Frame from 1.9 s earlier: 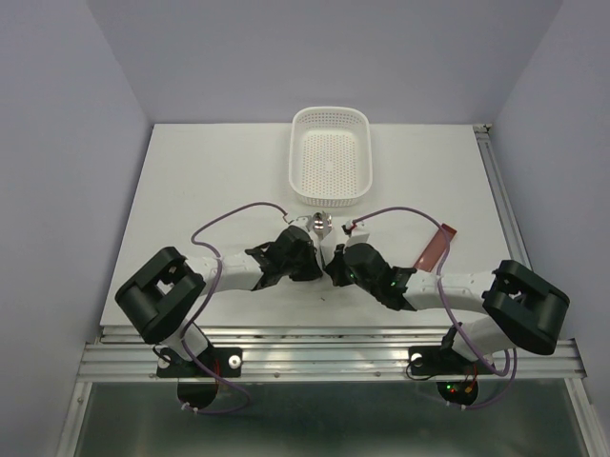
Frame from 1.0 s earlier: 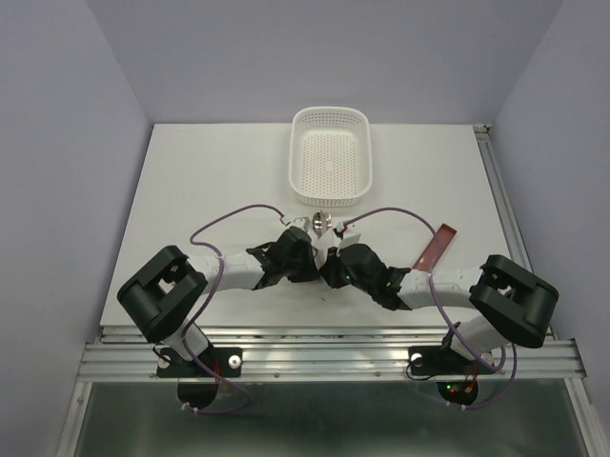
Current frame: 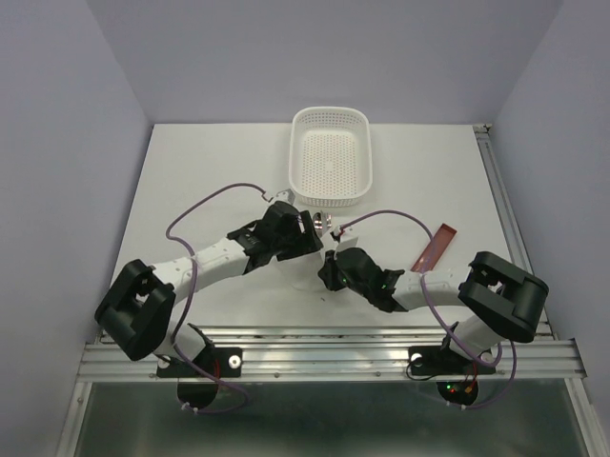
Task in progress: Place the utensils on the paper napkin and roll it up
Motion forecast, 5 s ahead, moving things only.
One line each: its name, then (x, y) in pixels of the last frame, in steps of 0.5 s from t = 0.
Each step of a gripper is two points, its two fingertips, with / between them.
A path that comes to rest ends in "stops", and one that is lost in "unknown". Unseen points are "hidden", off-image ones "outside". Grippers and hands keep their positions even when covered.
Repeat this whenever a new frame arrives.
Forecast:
robot's left gripper: (300, 251)/(322, 245) (305, 258)/(325, 253) (311, 255)/(320, 253) (314, 255)/(314, 255) (313, 258)/(313, 258) (313, 257)/(313, 257) (309, 256)/(309, 256) (307, 255)/(307, 255) stops
robot's right gripper: (317, 274)/(318, 273) (317, 274)/(318, 273) (317, 274)/(318, 274) (318, 278)/(329, 274) (329, 280)/(338, 278) (335, 282)/(335, 282) (330, 285)/(334, 284) (329, 287)/(332, 286) (321, 286)/(325, 284) stops

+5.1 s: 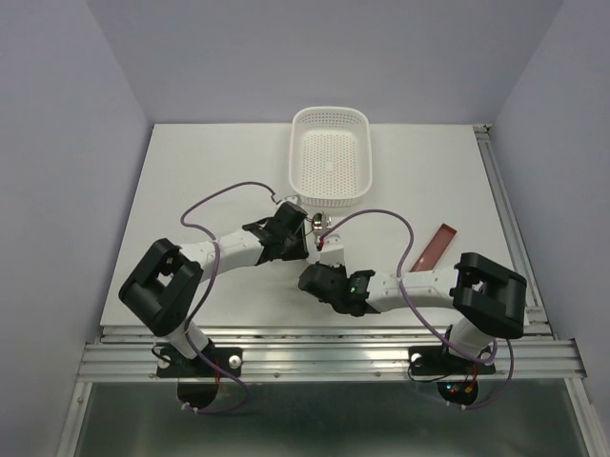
robot's left gripper: (300, 254)/(307, 253) (296, 247)/(319, 242) (303, 258)/(320, 254) (308, 257)/(308, 257) (305, 257)/(305, 257) (300, 261)/(300, 261) (299, 262)/(299, 262) (299, 262)/(299, 262) (299, 262)/(299, 262) (304, 266)/(304, 266) (303, 269)/(303, 269)
robot's right gripper: (324, 282)/(324, 282) (325, 282)/(325, 282) (325, 282)/(325, 282) (323, 281)/(328, 280) (319, 275)/(323, 275) (316, 276)/(324, 275) (321, 279)/(321, 279) (317, 286)/(317, 286) (322, 283)/(322, 283) (329, 269)/(329, 269) (323, 277)/(323, 277)

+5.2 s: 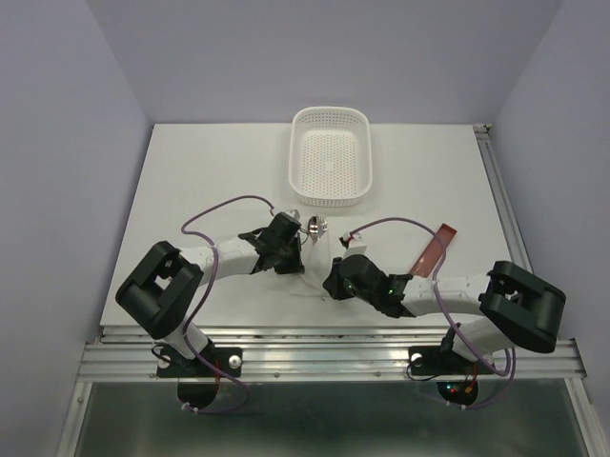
robot's left gripper: (302, 269)/(302, 269) (300, 269)/(301, 269) (299, 248)/(306, 247) (307, 264)/(307, 264) (303, 270)/(303, 270) stops
robot's right gripper: (324, 283)/(324, 283) (322, 285)/(323, 284) (323, 285)/(323, 285) (323, 285)/(323, 285) (321, 286)/(323, 286) (323, 289)/(323, 289) (324, 288)/(324, 288) (323, 294)/(323, 294) (323, 295)/(323, 295) (324, 264)/(324, 264) (324, 255)/(324, 255)

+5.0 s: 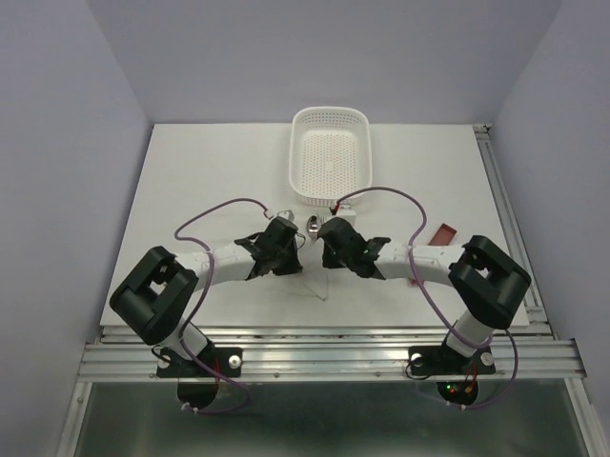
robot's left gripper: (299, 268)/(299, 268) (295, 273)/(295, 273) (293, 275)/(293, 275) (292, 276)/(292, 276) (285, 276)/(285, 276) (294, 271)/(294, 271) (292, 277)/(292, 277) (290, 276)/(290, 276) (253, 256)/(270, 249) (256, 267)/(271, 262) (279, 259)/(279, 259)
robot's right gripper: (324, 255)/(324, 255) (303, 247)/(303, 247) (303, 260)/(303, 260) (305, 260)/(305, 260) (305, 261)/(305, 261) (305, 261)/(305, 261) (303, 263)/(303, 263) (301, 269)/(301, 269) stops

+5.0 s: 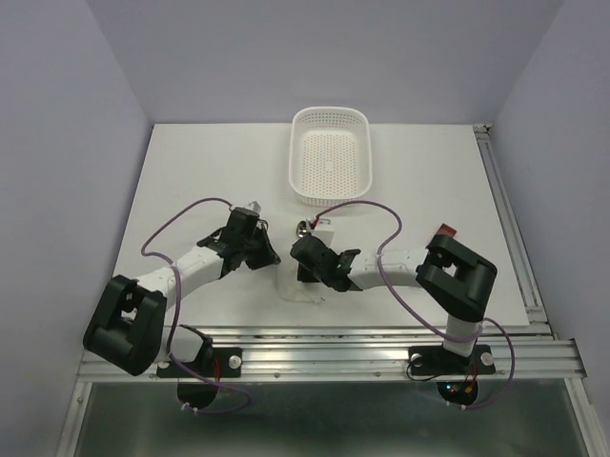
white paper napkin: (301, 267) (311, 268) stops
robot's left gripper: (279, 259)/(279, 259) (306, 253)/(306, 253) (313, 251)/(313, 251) (314, 250)/(314, 250) (326, 253)/(326, 253) (328, 255)/(328, 255) stops
robot's right gripper: (300, 270)/(300, 270) (300, 270)/(300, 270) (307, 272)/(307, 272) (317, 273)/(317, 273) (321, 282)/(321, 282) (320, 283)/(320, 283) (316, 289)/(316, 289) (318, 291)/(318, 291) (319, 291)/(319, 291) (316, 289)/(316, 289) (312, 291)/(312, 291)

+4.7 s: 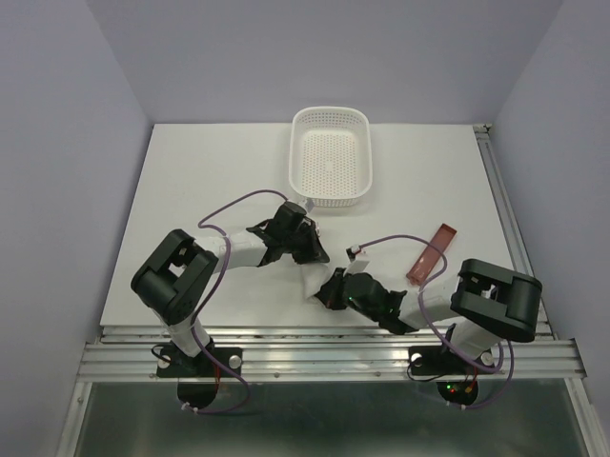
robot's left gripper: (328, 259)/(328, 259) (329, 261)/(329, 261) (328, 264)/(328, 264) (328, 264)/(328, 264) (328, 264)/(328, 264) (320, 233)/(329, 231) (314, 274)/(315, 274) (321, 281)/(321, 281) (321, 282)/(321, 282) (321, 283)/(321, 283) (318, 287)/(318, 287)
robot's right gripper: (313, 290)/(313, 290) (311, 290)/(311, 290) (317, 294)/(327, 294) (312, 288)/(327, 289) (318, 288)/(320, 289) (314, 290)/(314, 290) (313, 290)/(313, 290) (314, 292)/(319, 293) (338, 247)/(354, 251) (318, 258)/(335, 257) (309, 254)/(322, 252)

